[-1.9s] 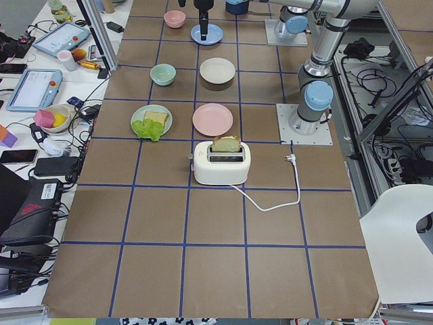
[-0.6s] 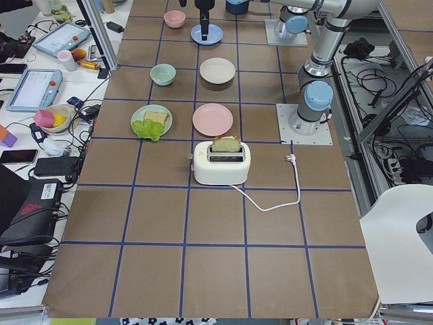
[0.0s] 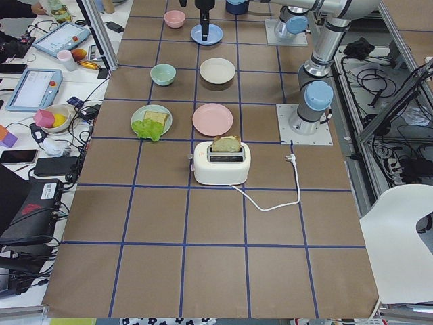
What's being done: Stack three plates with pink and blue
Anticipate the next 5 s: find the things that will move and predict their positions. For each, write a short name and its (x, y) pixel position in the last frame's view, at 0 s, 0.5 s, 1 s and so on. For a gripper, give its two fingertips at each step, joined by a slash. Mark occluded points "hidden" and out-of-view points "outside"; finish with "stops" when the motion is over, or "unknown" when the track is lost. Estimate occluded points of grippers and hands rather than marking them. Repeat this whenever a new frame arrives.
pink plate: (212, 119) (212, 119) (212, 119) (212, 119) (212, 119) (212, 119) (212, 119) (214, 119) (216, 118) (214, 109) (215, 90)
robot's left gripper: (205, 41)/(204, 27) (205, 41)/(204, 28) (205, 41)/(204, 28) (205, 42)/(205, 28) (205, 58)/(205, 45) (210, 89)/(211, 77) (217, 105)/(217, 94) (218, 108)/(218, 102) (218, 105)/(218, 105) (216, 95)/(216, 94) (214, 72)/(214, 71)
robot's right gripper: outside outside outside outside outside outside outside (202, 12)/(204, 4) (206, 24)/(208, 17) (209, 27)/(211, 20) (210, 28)/(211, 20)

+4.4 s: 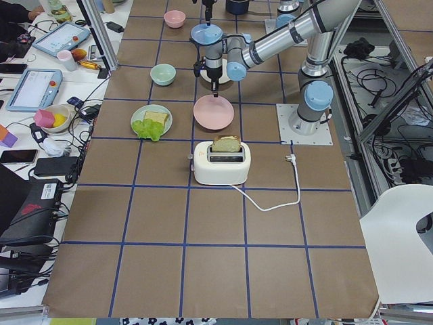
pink plate: (214, 112) (215, 93) (217, 74) (217, 65) (217, 68) stops
blue plate: (207, 34) (207, 34) (207, 34) (207, 34) (207, 34) (208, 34) (205, 31) (202, 30) (201, 34) (205, 49) (212, 59)
robot's left gripper: (216, 97)/(216, 97) (214, 75)/(214, 75) (219, 54)/(219, 54) (224, 53)/(224, 53) (223, 56)/(223, 54) (215, 53)/(218, 44) (206, 48)/(209, 37) (208, 49)/(208, 36) (210, 43)/(210, 29) (206, 49)/(207, 36) (207, 51)/(208, 38)
robot's right gripper: (209, 27)/(211, 20) (209, 28)/(211, 20) (210, 29)/(212, 22) (211, 29)/(212, 24) (211, 30)/(212, 26) (211, 28)/(211, 28) (208, 23)/(208, 22) (205, 19)/(205, 19) (204, 24)/(204, 24) (210, 39)/(210, 39) (220, 52)/(220, 51)

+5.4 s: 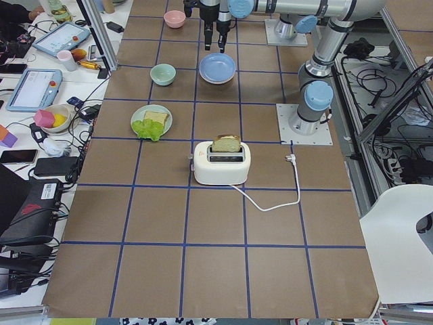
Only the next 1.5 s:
robot's right gripper: (222, 55)/(222, 54) (214, 52)/(216, 46) (199, 21)/(200, 11) outside

